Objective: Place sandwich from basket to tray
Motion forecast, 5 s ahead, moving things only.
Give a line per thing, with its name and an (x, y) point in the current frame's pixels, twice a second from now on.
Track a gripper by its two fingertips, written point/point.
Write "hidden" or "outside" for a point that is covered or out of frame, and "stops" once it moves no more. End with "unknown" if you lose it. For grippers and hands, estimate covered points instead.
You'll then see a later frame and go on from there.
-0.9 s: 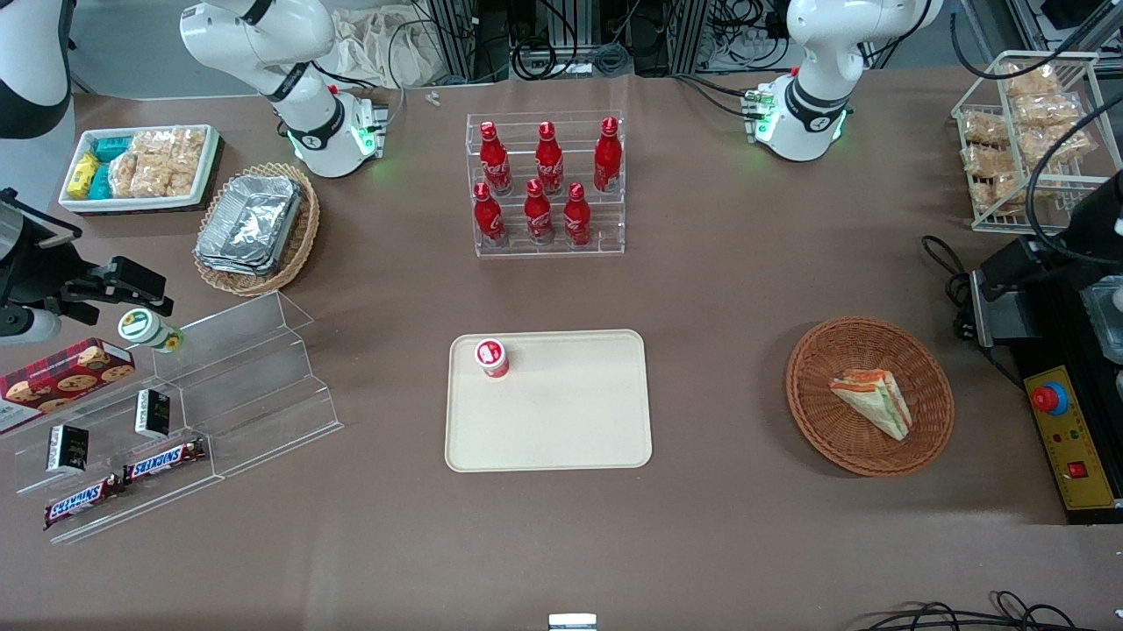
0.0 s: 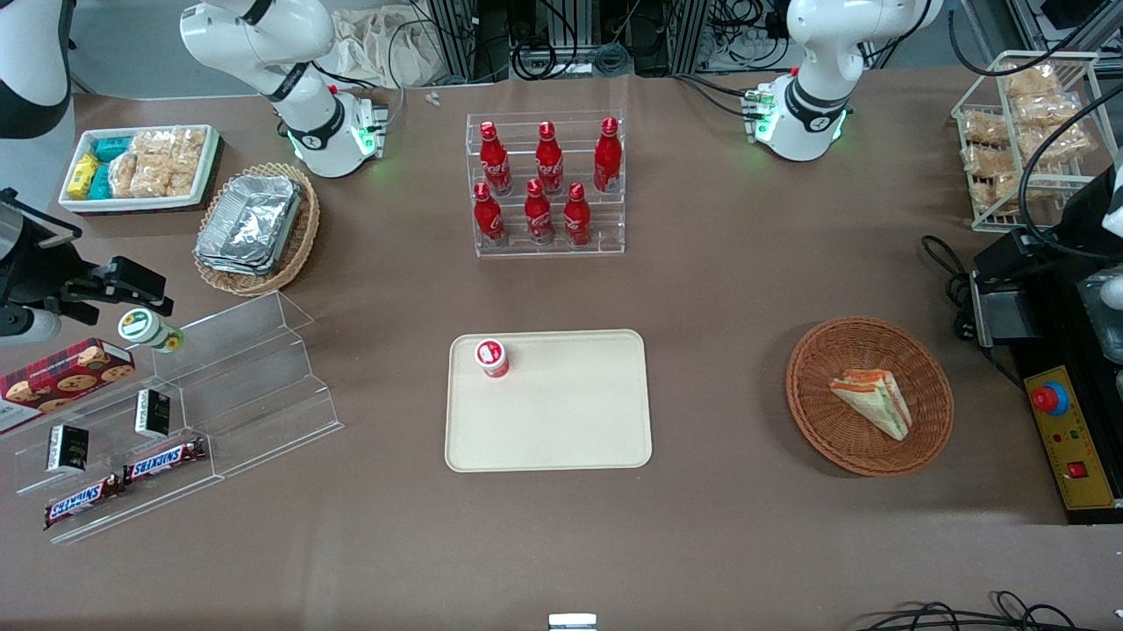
wrapped triangular sandwich: (876, 400) (876, 400) (876, 400) (876, 400) (876, 400) (876, 400) (888, 393) (928, 348) (873, 315) (735, 326) (667, 364)
gripper: (979, 291)/(1058, 282) (963, 293)/(1038, 284) (947, 341)/(1008, 327) (897, 380)/(941, 354) (878, 403)/(908, 368) (869, 409)/(896, 375) (875, 400)/(886, 387) (940, 347)/(949, 336) (868, 305)/(879, 299) (720, 311)/(730, 309) (628, 352)/(637, 352)

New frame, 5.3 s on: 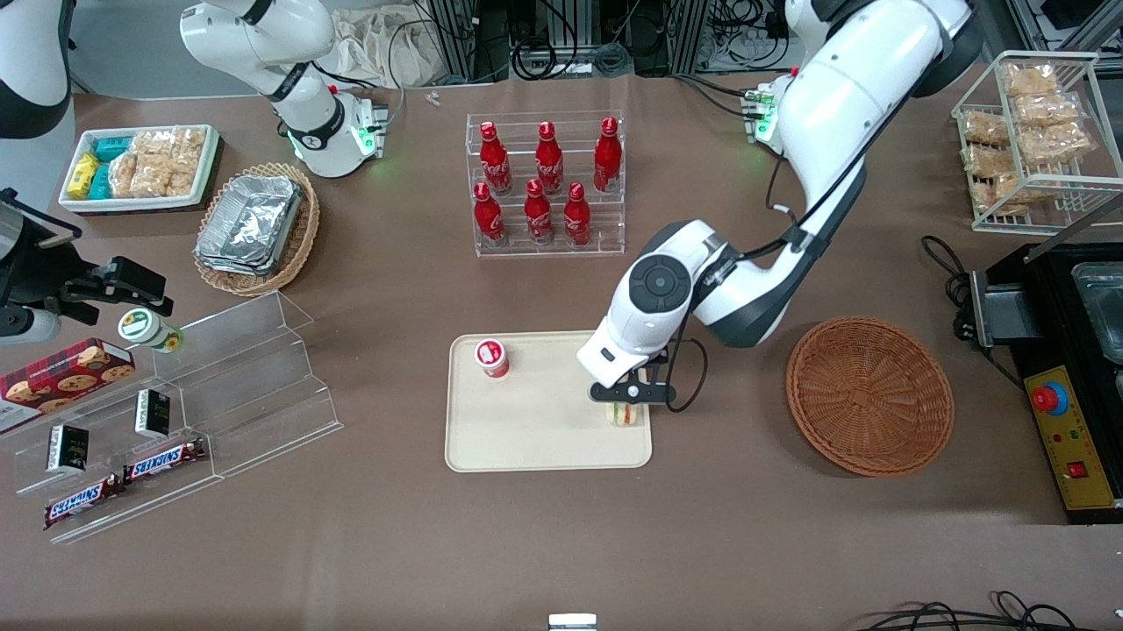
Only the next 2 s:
gripper: (614, 370)/(622, 371) (614, 382)/(621, 382) (611, 378)/(648, 378) (656, 335)/(714, 333) (780, 286)/(851, 285)

